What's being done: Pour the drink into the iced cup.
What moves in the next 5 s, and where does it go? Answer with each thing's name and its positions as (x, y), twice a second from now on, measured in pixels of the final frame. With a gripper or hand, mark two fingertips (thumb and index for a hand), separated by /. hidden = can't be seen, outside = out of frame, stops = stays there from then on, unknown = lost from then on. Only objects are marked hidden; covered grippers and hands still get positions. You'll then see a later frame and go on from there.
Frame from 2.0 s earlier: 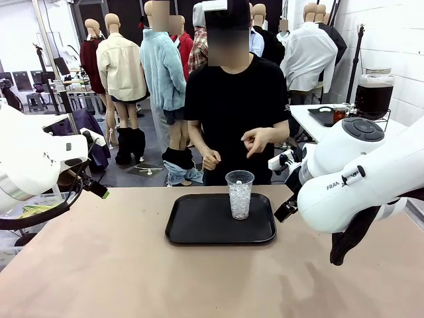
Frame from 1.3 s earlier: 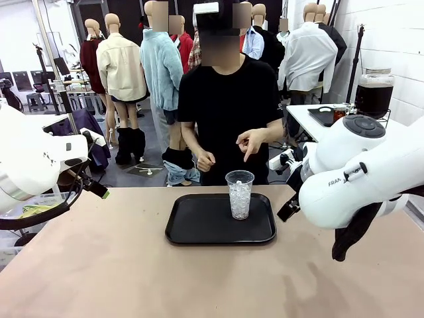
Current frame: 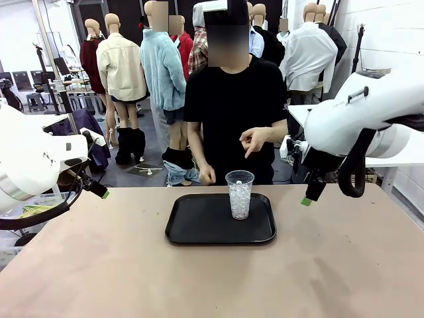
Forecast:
hand on the left: (215, 181)/(210, 183) (203, 186)/(199, 190) (209, 187)/(205, 192) stops
hand on the right: (240, 140)/(246, 157) (241, 139)/(244, 156) (241, 139)/(243, 156) (241, 138)/(245, 156) (240, 137)/(245, 156) (240, 137)/(244, 156) (239, 137)/(242, 156) (239, 137)/(242, 156) (238, 137)/(242, 155) (238, 136)/(239, 152) (238, 135)/(234, 146)
robot's right gripper: (309, 184)/(305, 203) (298, 184)/(304, 202) (276, 187)/(279, 203) (259, 184)/(259, 197) (251, 188)/(251, 199) (250, 188)/(251, 200) (240, 195)/(242, 207) (237, 196)/(239, 209) (235, 198)/(237, 207) (236, 198)/(237, 206) (237, 193)/(238, 200)

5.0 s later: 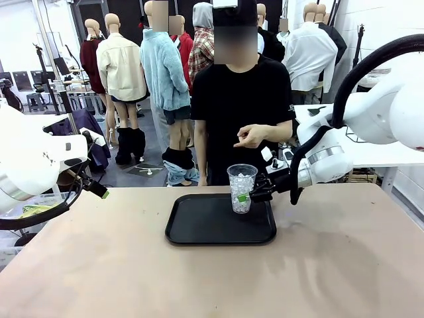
clear plastic cup with ice: (242, 187) (245, 185) (247, 180) (253, 157) (258, 148) (258, 149) (258, 149) (258, 150) (260, 149) (233, 140) (262, 127)
hand on the right: (238, 135)/(234, 146) (271, 167)/(273, 174) (278, 180)/(282, 186) (275, 185)/(279, 190) (273, 181)/(277, 188) (261, 171)/(267, 178) (249, 161)/(258, 169) (244, 157)/(254, 166) (246, 156)/(254, 166) (238, 146)/(229, 152) (251, 134)/(258, 137)
robot's right gripper: (237, 193)/(238, 200) (240, 188)/(241, 195) (241, 188)/(242, 195) (250, 161)/(250, 167) (254, 153)/(254, 159) (254, 154)/(254, 160) (254, 154)/(253, 160) (254, 154)/(254, 160) (255, 152)/(255, 161) (269, 151)/(268, 161) (281, 166)/(280, 177)

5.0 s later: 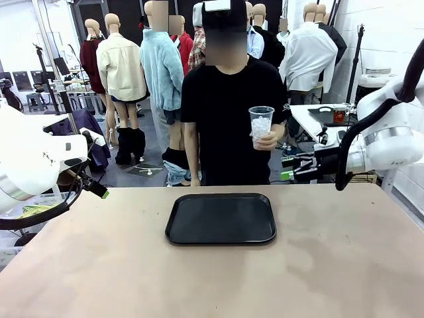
clear plastic cup with ice: (262, 127) (255, 130) (251, 133) (260, 129) (282, 119) (301, 113) (316, 114) (327, 121) hidden (339, 124) (339, 124)
hand on the left: (200, 188)/(197, 193) (198, 189)/(195, 193) (198, 189)/(194, 194) (204, 189)/(201, 194) (232, 185)/(228, 190) (283, 166)/(280, 170) (333, 132)/(334, 136) (341, 115)/(344, 119) (350, 100)/(353, 103) (352, 100)/(354, 104) (355, 99)/(357, 103)
hand on the right: (251, 134)/(258, 137) (244, 138)/(254, 141) (241, 140)/(251, 144) (250, 135)/(261, 138) (272, 123)/(286, 124) (293, 118)/(306, 117) (309, 118)/(321, 118) (320, 123)/(332, 123) outside (330, 127)/(342, 125) (330, 127)/(342, 125)
robot's right gripper: (281, 166)/(280, 177) (262, 182)/(259, 194) (262, 181)/(260, 194) (280, 184)/(272, 196) (318, 192)/(298, 202) (344, 185)/(316, 189) (350, 184)/(322, 188) (349, 184)/(321, 188) (349, 184)/(321, 188) (370, 177)/(341, 181) (391, 181)/(359, 183)

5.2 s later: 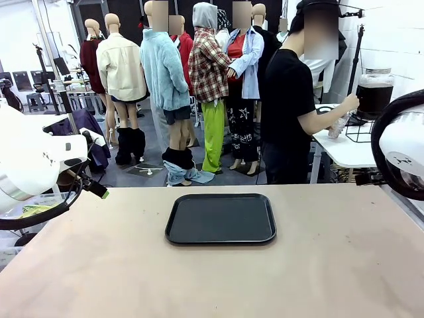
clear plastic cup with ice: (339, 124) (339, 124) (339, 124) (339, 125) (339, 125) (339, 125) (339, 125) (339, 125) (333, 123) (321, 114) (320, 102)
hand on the left: (356, 98)/(358, 103) (357, 98)/(359, 103) (359, 98)/(360, 103) (360, 99)/(361, 103) (361, 99)/(361, 103) (361, 99)/(362, 103) (358, 101)/(359, 105) (351, 105)/(353, 109) (353, 102)/(354, 106) (335, 118)/(335, 122) (309, 159)/(306, 164)
hand on the right: (331, 127)/(343, 125) (331, 127)/(343, 125) (332, 128)/(343, 126) (333, 129)/(343, 126) (334, 130)/(344, 126) (334, 130)/(344, 126) (334, 130)/(344, 126) (334, 130)/(344, 126) (327, 123)/(338, 123) (320, 117)/(326, 114) (323, 107)/(324, 103)

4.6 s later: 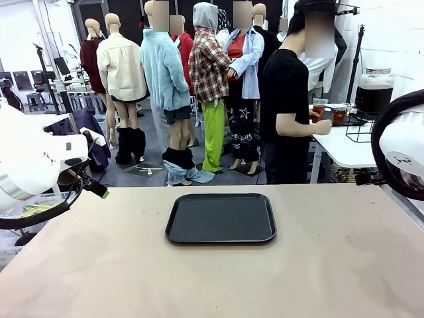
clear plastic cup with ice: (319, 111) (321, 100) (328, 104) (333, 106) stops
hand on the left: (331, 122)/(330, 126) (303, 168)/(299, 174) (298, 170)/(294, 174) (298, 170)/(294, 174) (289, 169)/(285, 172) (246, 172)/(242, 174) (227, 175)/(223, 178) (214, 179)/(211, 182) (207, 185)/(205, 189) (197, 187)/(193, 191) (199, 187)/(196, 192)
hand on the right: (319, 115)/(323, 111) (324, 105)/(325, 101) (329, 109)/(330, 104) (321, 103)/(319, 99) outside (290, 154)/(293, 157) (285, 167)/(288, 170) (282, 179)/(286, 182) (279, 185)/(283, 189) stops

